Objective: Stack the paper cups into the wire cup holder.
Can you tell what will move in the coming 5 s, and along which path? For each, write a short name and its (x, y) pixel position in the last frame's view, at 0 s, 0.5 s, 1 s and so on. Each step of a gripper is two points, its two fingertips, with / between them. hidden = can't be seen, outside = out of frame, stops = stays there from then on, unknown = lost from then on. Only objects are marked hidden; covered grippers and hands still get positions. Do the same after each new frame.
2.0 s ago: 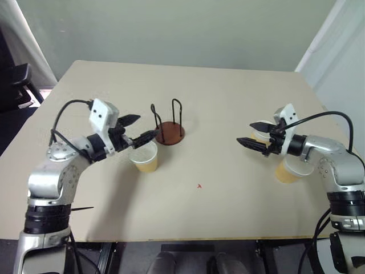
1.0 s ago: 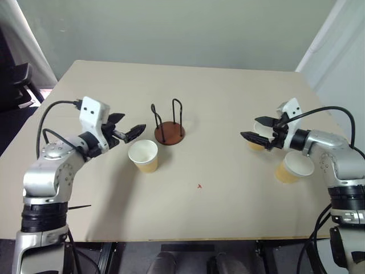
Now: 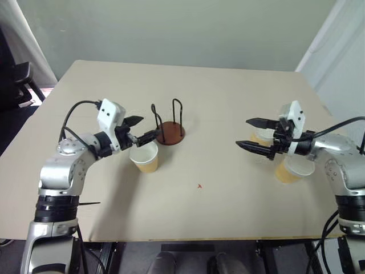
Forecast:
wire cup holder with wooden base: (169, 125) (169, 125) (169, 125) (169, 125) (169, 125) (169, 126) (173, 128) (189, 128) (208, 139) (217, 149) (218, 155)
left gripper: (144, 118)/(161, 131) (151, 123)/(167, 137) (155, 117)/(171, 132) (158, 116)/(173, 131) (158, 115)/(173, 128) (167, 115)/(176, 125) (177, 122)/(179, 125) (194, 122)/(196, 125) (212, 133)/(213, 136) (222, 143)/(222, 146) (224, 148)/(224, 155)
right gripper: (245, 121)/(235, 142) (246, 125)/(238, 147) (247, 124)/(238, 145) (247, 124)/(238, 145) (248, 124)/(239, 145) (249, 123)/(240, 144) (249, 123)/(240, 146) (250, 124)/(242, 147) (256, 128)/(248, 151) (258, 128)/(249, 151) (259, 130)/(250, 153)

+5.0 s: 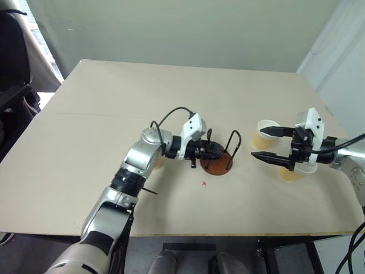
yellow paper cup: (266, 134) (266, 134) (266, 134) (266, 134) (266, 134) (266, 134) (266, 134) (269, 136) (265, 136) (268, 124) (249, 108)
left gripper: (224, 148)/(224, 155) (223, 144)/(229, 167) (210, 140)/(212, 166) (196, 123)/(203, 146) (194, 118)/(203, 139) stops
right gripper: (259, 130)/(250, 153) (259, 130)/(250, 153) (259, 130)/(250, 153) (262, 130)/(252, 151) (267, 125)/(256, 146) (274, 126)/(263, 147) (271, 127)/(261, 148) (269, 137)/(264, 143) (266, 135)/(260, 140) (273, 122)/(265, 126) (262, 106)/(250, 112)

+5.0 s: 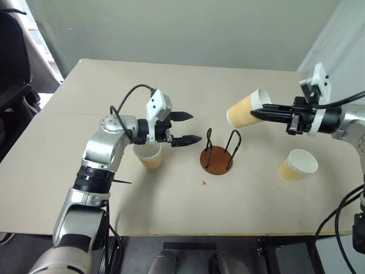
yellow paper cup: (249, 108) (237, 119) (233, 124) (233, 126) (225, 136) (220, 149) stops
left gripper: (193, 116)/(202, 138) (194, 117)/(202, 138) (188, 120)/(194, 143) (188, 120)/(192, 144) (188, 120)/(193, 144) (190, 119)/(195, 144) (192, 118)/(197, 142) (192, 118)/(198, 142) (193, 119)/(198, 143) (194, 120)/(198, 146) (195, 121)/(198, 147)
right gripper: (262, 106)/(250, 112) (248, 117)/(238, 126) (242, 123)/(233, 132) (239, 127)/(232, 135) (232, 132)/(232, 142) (224, 86)/(219, 110) (254, 112)/(247, 132) (274, 134)/(266, 152) (287, 147)/(278, 165) (297, 154)/(288, 171) (301, 159)/(292, 173)

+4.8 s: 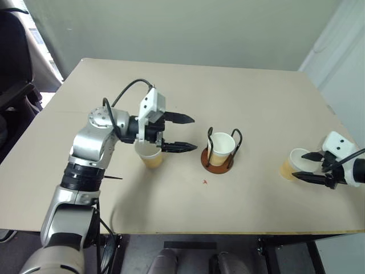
yellow paper cup: (299, 165) (301, 164) (296, 151) (282, 126) (261, 118) (240, 122) (235, 122) (233, 126) (230, 129) (230, 129) (230, 132)
right gripper: (301, 156)/(291, 174) (303, 163)/(293, 171) (298, 152)/(287, 158) (288, 128)/(274, 135) (270, 119)/(256, 128) (249, 125)/(237, 135) (242, 126)/(233, 136) (239, 131)/(231, 141) (235, 135)/(231, 144) (234, 136)/(230, 145) (234, 140)/(231, 148)

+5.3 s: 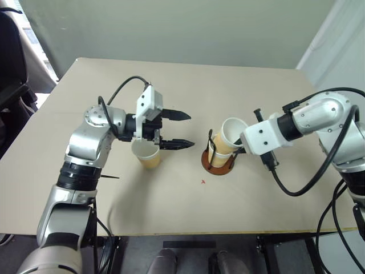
yellow paper cup: (230, 136) (224, 144) (222, 146) stops
yellow paper cup: (147, 152) (147, 152) (147, 152) (147, 152) (147, 152) (146, 151) (147, 143) (150, 141) (155, 135) (174, 127) (186, 114)
left gripper: (191, 118)/(195, 144) (185, 115)/(190, 141) (176, 113)/(181, 139) (165, 121)/(168, 148) (153, 129)/(154, 156) (150, 137)/(151, 160) (148, 144)/(154, 152) (149, 144)/(155, 151) (153, 136)/(160, 145) (169, 127)/(178, 137) (179, 114)/(189, 125)
right gripper: (233, 143)/(233, 152) (220, 124)/(221, 139) (213, 104)/(210, 124) (221, 110)/(218, 128) (229, 115)/(226, 133) (230, 116)/(228, 134) (233, 117)/(231, 135) (237, 123)/(235, 140) (241, 131)/(240, 148) stops

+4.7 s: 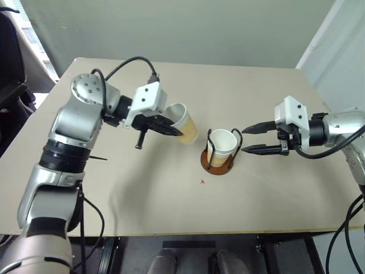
yellow paper cup: (181, 123) (189, 107) (203, 111) (214, 114) (220, 119) (224, 127) (227, 130) (227, 132) (227, 135) (227, 139) (228, 140)
left gripper: (175, 123)/(184, 134) (182, 108)/(193, 118) (194, 108)/(205, 120) (205, 111)/(216, 123) (213, 116)/(222, 129) (219, 125)/(225, 137) (223, 129)/(227, 142) (224, 132)/(225, 144) (223, 127)/(221, 143) (222, 116)/(215, 140) (212, 114)/(206, 139)
right gripper: (242, 131)/(241, 150) (241, 132)/(240, 150) (241, 134)/(240, 151) (244, 136)/(242, 153) (245, 137)/(244, 154) (246, 137)/(245, 153) (247, 136)/(246, 153) (250, 129)/(248, 145) (253, 122)/(251, 139) stops

